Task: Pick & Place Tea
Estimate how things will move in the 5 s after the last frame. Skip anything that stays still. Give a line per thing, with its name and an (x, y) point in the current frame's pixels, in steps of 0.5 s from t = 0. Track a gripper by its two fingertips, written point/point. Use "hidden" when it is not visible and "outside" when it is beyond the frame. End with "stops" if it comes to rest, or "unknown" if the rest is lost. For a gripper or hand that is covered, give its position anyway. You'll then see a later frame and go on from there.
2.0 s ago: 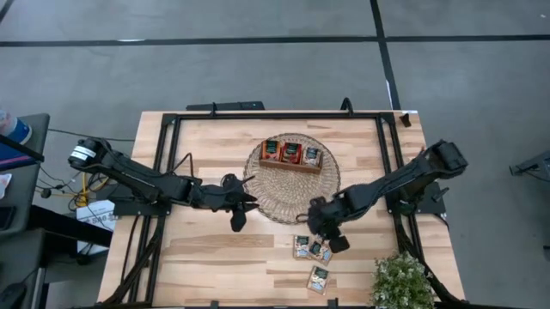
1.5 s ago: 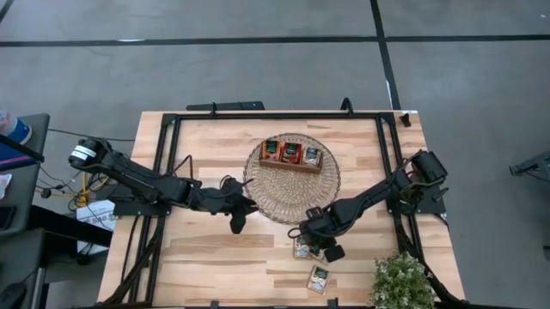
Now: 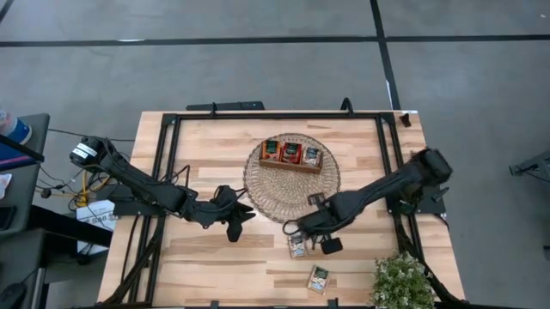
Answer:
light blue tea packet: (312, 238) hidden hidden (310, 156) stops
robot's right gripper: (317, 228)/(317, 228) (316, 166)/(316, 166) (316, 156)/(316, 156) (314, 157)/(314, 157) (318, 157)/(319, 155) (307, 198)/(308, 188) (302, 239)/(300, 228) (302, 239)/(300, 228) (304, 240)/(302, 229) (302, 228)/(302, 228) (303, 230)/(303, 230)

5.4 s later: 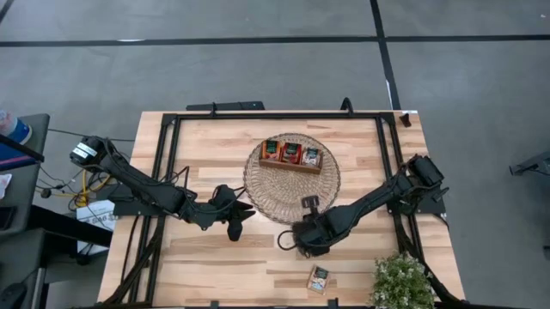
robot's right gripper: (304, 223)/(304, 223) (310, 172)/(310, 172) (320, 144)/(320, 144) (318, 148)/(318, 148) (319, 151)/(319, 151) (319, 155)/(320, 152) (311, 196)/(311, 190) (318, 251)/(316, 245) (316, 270)/(314, 264) (316, 274)/(313, 268) (316, 277)/(313, 272)

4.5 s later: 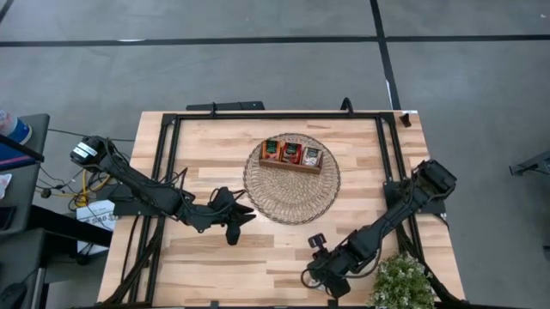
light blue tea packet: (318, 279) (318, 279) (317, 278) (316, 278) hidden hidden hidden hidden (312, 156) stops
robot's right gripper: (316, 274)/(313, 268) (316, 277)/(313, 272) (311, 269)/(309, 264) (313, 274)/(310, 269) (310, 266)/(310, 266) (316, 233)/(316, 233) (315, 179)/(315, 179) (315, 158)/(315, 158) (307, 156)/(307, 156) (306, 161)/(306, 161) (305, 162)/(305, 161)

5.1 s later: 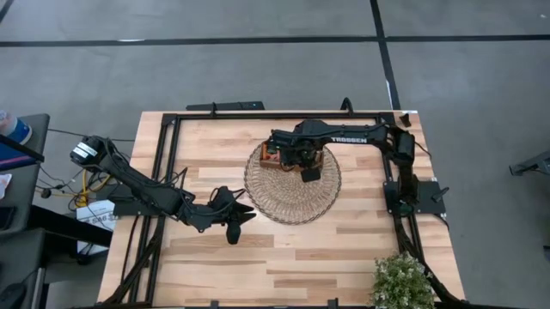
robot's right gripper: (305, 163)/(304, 160) (304, 145)/(303, 138) (304, 153)/(304, 152) (307, 165)/(307, 165) (312, 154)/(312, 154) (313, 147)/(313, 147) (310, 159)/(310, 159) (290, 167)/(290, 167) (292, 158)/(292, 158) (293, 155)/(293, 155) (306, 152)/(306, 152)

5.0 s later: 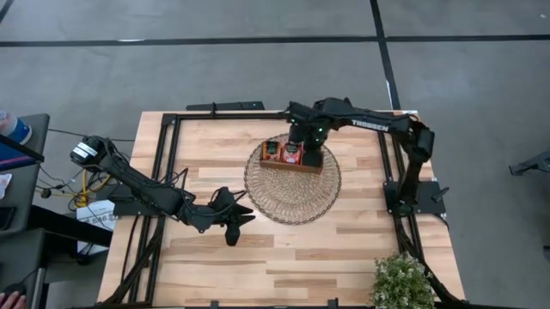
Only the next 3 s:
robot's left gripper: (254, 212)/(255, 217) (257, 207)/(258, 212) (225, 202)/(222, 210) (220, 202)/(218, 208) (208, 201)/(206, 207) (211, 203)/(208, 209) (213, 203)/(212, 209)
robot's right gripper: (306, 152)/(306, 152) (315, 142)/(315, 142) (341, 164)/(341, 164) (346, 196)/(346, 196) (348, 197)/(348, 197) (352, 201)/(352, 201) (352, 201)/(352, 201)

